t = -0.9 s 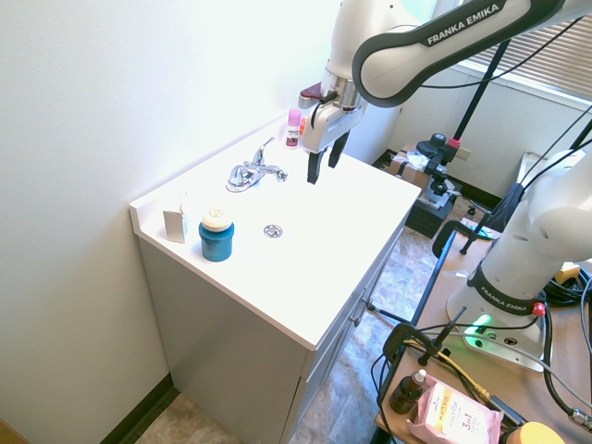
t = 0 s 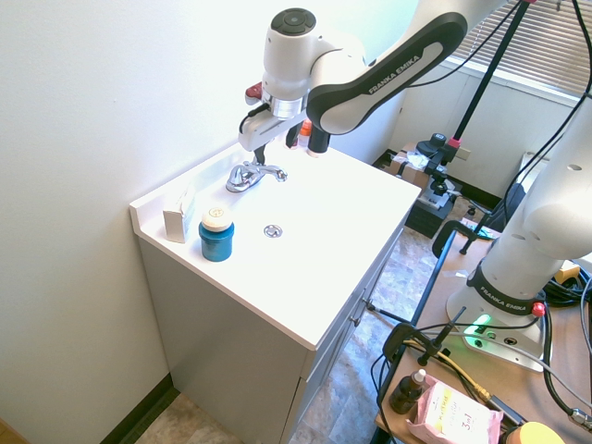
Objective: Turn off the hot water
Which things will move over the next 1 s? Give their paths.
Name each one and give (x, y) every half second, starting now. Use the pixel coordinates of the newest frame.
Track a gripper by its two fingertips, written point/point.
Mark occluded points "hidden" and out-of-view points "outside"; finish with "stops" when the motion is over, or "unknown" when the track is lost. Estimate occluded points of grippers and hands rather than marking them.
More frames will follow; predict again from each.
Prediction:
robot gripper: (262, 166)/(290, 147) (260, 170)/(287, 152) (250, 175)/(278, 158)

